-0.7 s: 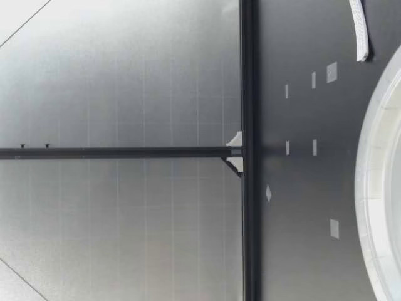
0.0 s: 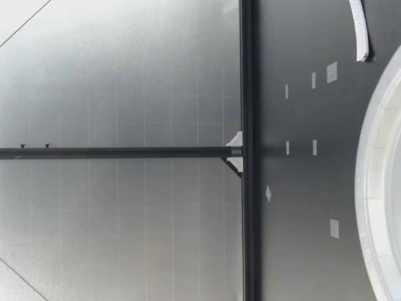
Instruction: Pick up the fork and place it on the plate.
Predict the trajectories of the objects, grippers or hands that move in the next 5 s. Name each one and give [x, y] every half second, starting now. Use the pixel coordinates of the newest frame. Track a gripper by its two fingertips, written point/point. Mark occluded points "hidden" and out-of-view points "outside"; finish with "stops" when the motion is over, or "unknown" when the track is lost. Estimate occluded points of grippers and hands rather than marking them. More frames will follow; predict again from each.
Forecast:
silver metal fork: [360, 25] [360, 25] [360, 25] [360, 25] [356, 26] [302, 45] [156, 98] [50, 168] [50, 225] [61, 247] [79, 246]
left gripper: outside outside outside outside outside outside [160, 90]/[168, 86] [43, 190]/[64, 188] [47, 253]/[67, 251] [57, 275]/[76, 272] [70, 276]/[89, 273]
right gripper: outside outside outside outside outside outside outside outside [48, 288]/[95, 295] [55, 282]/[102, 289] [48, 289]/[97, 296]

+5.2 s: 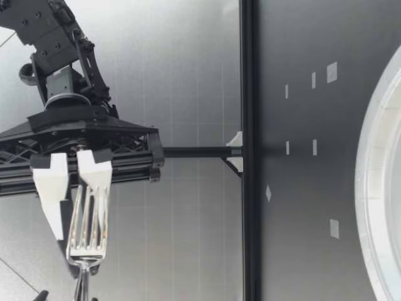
silver metal fork: [86, 246] [87, 242] [104, 249] [197, 261] hidden hidden hidden hidden hidden hidden hidden
left gripper: [76, 277]/[94, 273] [75, 273]/[93, 270] [34, 272]/[99, 263] [5, 223]/[74, 229] [3, 179]/[86, 194] [4, 162]/[94, 182] [2, 163]/[89, 185] [0, 165]/[84, 186] [0, 166]/[82, 187] outside outside
right gripper: [46, 292]/[95, 299] [66, 296]/[92, 300] outside outside outside outside outside outside outside outside outside

